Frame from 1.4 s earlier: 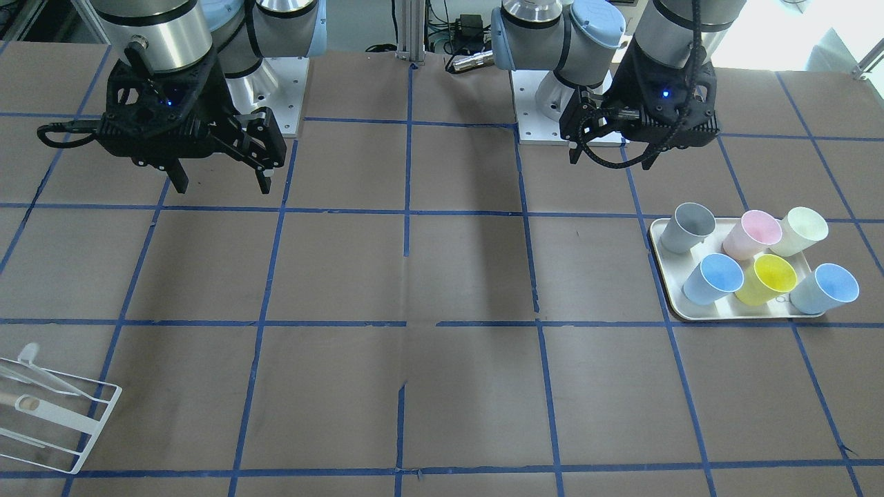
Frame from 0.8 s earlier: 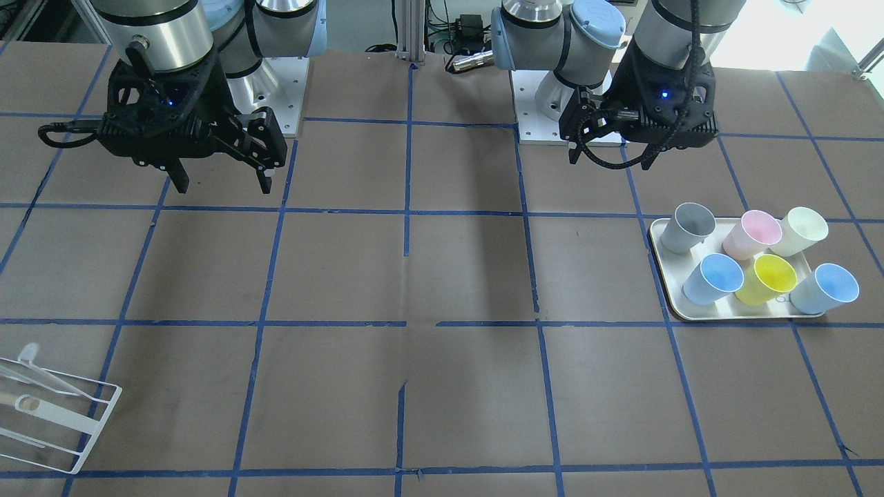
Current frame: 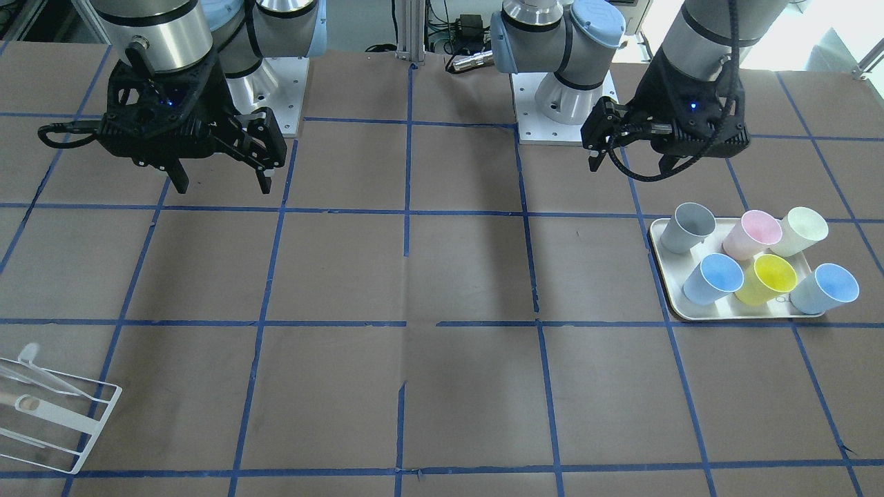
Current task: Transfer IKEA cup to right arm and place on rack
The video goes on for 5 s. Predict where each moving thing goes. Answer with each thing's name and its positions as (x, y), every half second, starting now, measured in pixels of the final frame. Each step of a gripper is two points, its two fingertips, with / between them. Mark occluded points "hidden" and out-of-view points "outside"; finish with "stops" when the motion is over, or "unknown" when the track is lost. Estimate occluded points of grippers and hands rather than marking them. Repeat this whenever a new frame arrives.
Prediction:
robot's left gripper: (657, 171)/(594, 168) (711, 187)/(648, 182) (780, 215)/(719, 199) (800, 249)/(743, 229) (786, 273)/(738, 251) (777, 290)/(733, 267) (768, 294)/(730, 273) (761, 297)/(725, 276) (753, 298)/(721, 279) (743, 296)/(722, 282) (735, 294)/(734, 293)
robot's right gripper: (266, 190)/(190, 189) (266, 190)/(190, 189) (265, 190)/(190, 189) (265, 190)/(189, 189) (265, 189)/(189, 189) (266, 190)/(190, 189) (265, 190)/(190, 190) (265, 190)/(190, 190) (255, 193)/(179, 192) (180, 196)/(100, 198) (96, 188)/(12, 193)

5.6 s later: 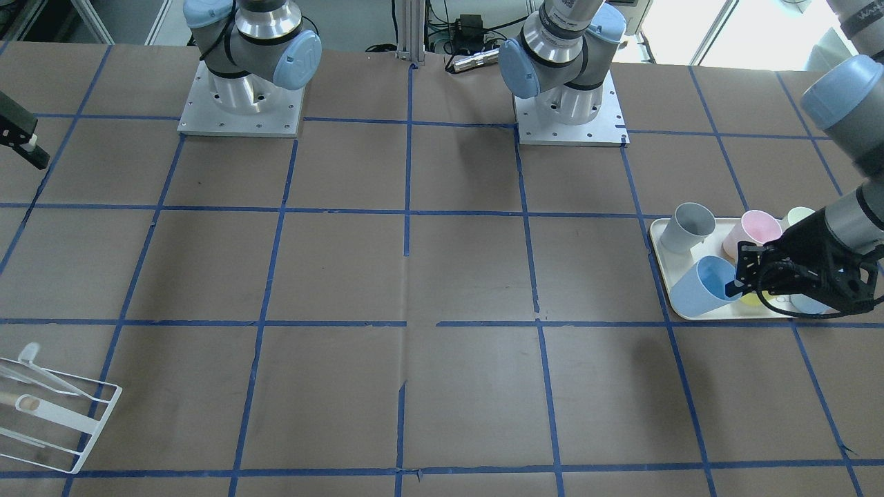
light blue plastic cup: (703, 286) (599, 268) (499, 241) (410, 198) (360, 170) (331, 151) (313, 139) (309, 139) stops
robot's left gripper: (723, 292)/(722, 291) (635, 275)/(634, 275) (507, 241)/(506, 241) (419, 198)/(419, 198) (364, 165)/(364, 165) (338, 147)/(338, 146) (335, 146)/(335, 146) (333, 146)/(332, 145) (327, 141)/(327, 141) stops
robot's right gripper: (45, 164)/outside (72, 140)/(42, 163) (108, 97)/(116, 125) (108, 63)/(148, 85) (84, 52)/(149, 59) (131, 72)/(180, 84) (201, 97)/(226, 114) (224, 117)/(242, 131) (249, 128)/(263, 138) (265, 129)/(279, 139) (273, 128)/(284, 138)

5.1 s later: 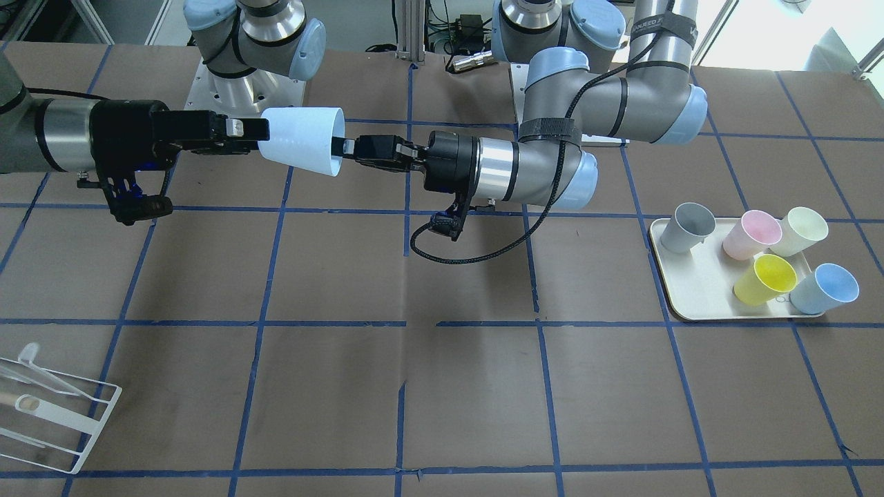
light blue plastic cup: (303, 139) (303, 139) (304, 139) (304, 139) (304, 139) (304, 139) (280, 153) (247, 171) (215, 189) (145, 245) (74, 303)
robot's left gripper: (323, 145)/(323, 145) (323, 146)/(323, 145) (323, 145)/(323, 145) (323, 145)/(323, 145) (323, 145)/(323, 145) (329, 148)/(323, 140) (370, 173)/(359, 167) (431, 239)/(413, 243) (491, 299)/(461, 304) (580, 297)/(528, 304) (630, 246)/(569, 251)
robot's right gripper: (273, 129)/(285, 139) (273, 134)/(285, 143) (275, 137)/(286, 145) (280, 141)/(289, 147) (281, 142)/(289, 147) (280, 143)/(288, 148) (263, 148)/(272, 155) (245, 152)/(247, 163) (209, 181)/(190, 190) (122, 246)/(86, 251) (45, 301)/outside

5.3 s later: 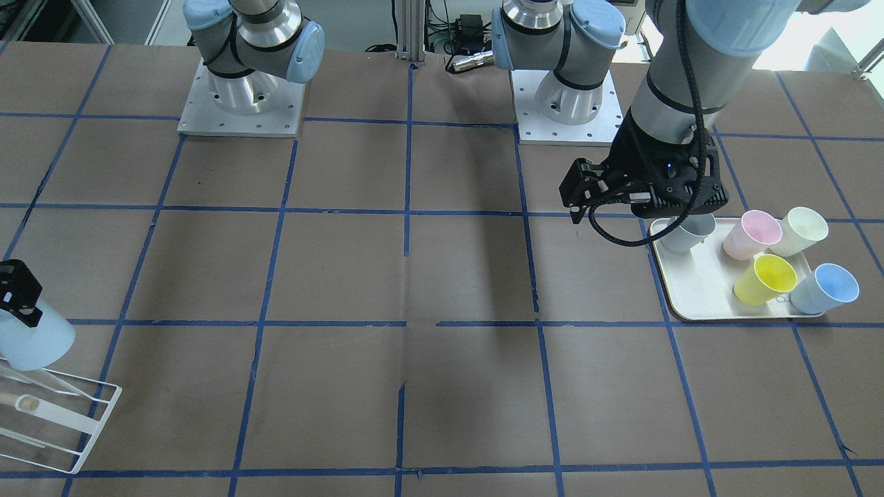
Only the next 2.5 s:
light blue plastic cup: (35, 335) (37, 346) (40, 355) (42, 358) (45, 362) (47, 364)
robot's left gripper: (639, 217)/(576, 222) (612, 198)/(547, 199) (616, 181)/(550, 180) (617, 175)/(551, 174) (621, 170)/(555, 170) (629, 168)/(562, 167)
robot's right gripper: (35, 320)/outside (39, 330)/outside (44, 345)/outside (49, 342)/outside (82, 298)/(5, 305) (198, 217)/(122, 215)

